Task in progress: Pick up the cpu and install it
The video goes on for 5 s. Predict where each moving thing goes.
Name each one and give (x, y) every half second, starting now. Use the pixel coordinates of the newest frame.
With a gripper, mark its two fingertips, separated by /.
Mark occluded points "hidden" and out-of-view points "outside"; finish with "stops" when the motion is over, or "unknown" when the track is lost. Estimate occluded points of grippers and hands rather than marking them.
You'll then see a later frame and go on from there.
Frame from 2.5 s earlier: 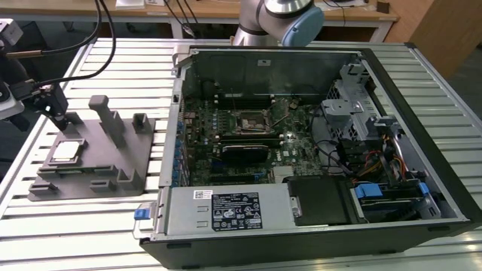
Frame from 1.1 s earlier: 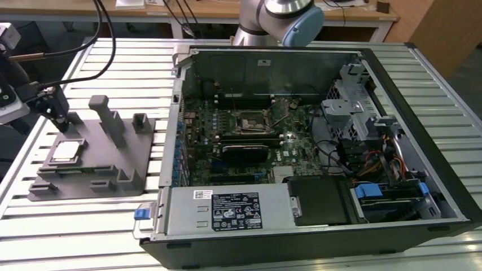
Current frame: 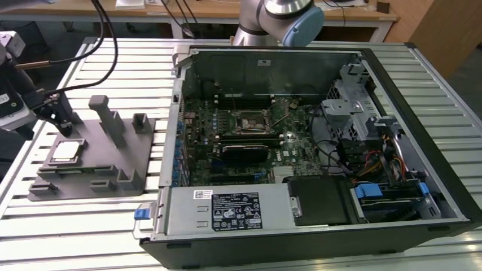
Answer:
gripper: (71, 140)/(39, 144) (73, 142)/(41, 146) (74, 144)/(43, 147) (74, 144)/(44, 147) (76, 147)/(46, 149) (77, 149)/(48, 150) (79, 152)/(50, 152) (79, 153)/(50, 154) (80, 154)/(52, 154) stops

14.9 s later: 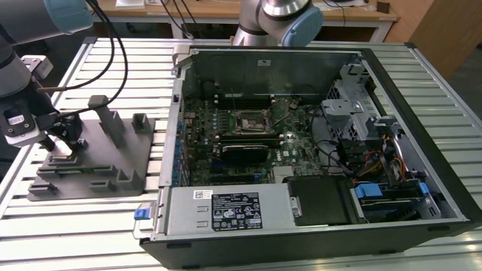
silver square CPU: (63, 148) (62, 148) (61, 147) (61, 146) (60, 145) (59, 144) (58, 143) (57, 142) stops
gripper: (80, 154)/(59, 154) (79, 154)/(59, 154) (79, 153)/(58, 153) (78, 153)/(57, 152) (78, 152)/(57, 152) (77, 151)/(56, 151) (76, 150)/(55, 150) (75, 149)/(54, 149) (74, 148)/(53, 148) stops

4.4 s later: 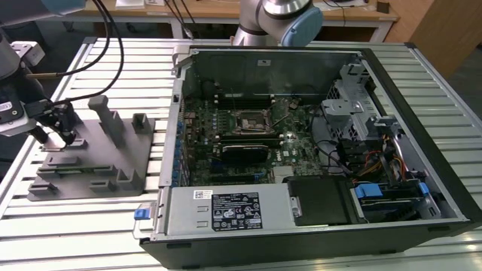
silver square CPU: (56, 141) (54, 140) (54, 140) (54, 139) (53, 139) (52, 138) (52, 137) (51, 136) (50, 135) (48, 133) (47, 132)
gripper: (74, 147)/(52, 147) (73, 146)/(52, 146) (73, 146)/(51, 146) (73, 146)/(51, 146) (72, 145)/(51, 145) (72, 145)/(50, 145) (71, 144)/(50, 144) (71, 143)/(49, 143) (70, 142)/(48, 142) stops

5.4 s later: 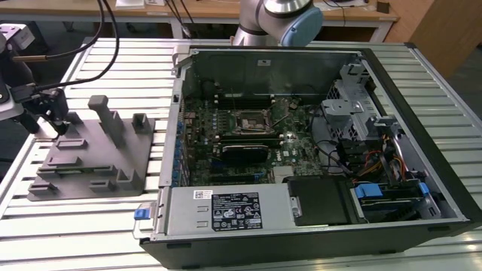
silver square CPU: (46, 130) (44, 129) (43, 127) (41, 126) (40, 125) (39, 124) (38, 123) stops
gripper: (67, 138)/(44, 138) (65, 136)/(43, 136) (64, 135)/(41, 135) (63, 133)/(40, 133) (62, 132)/(39, 132) (61, 131)/(38, 131) (61, 131)/(37, 131) (60, 130)/(37, 130) stops

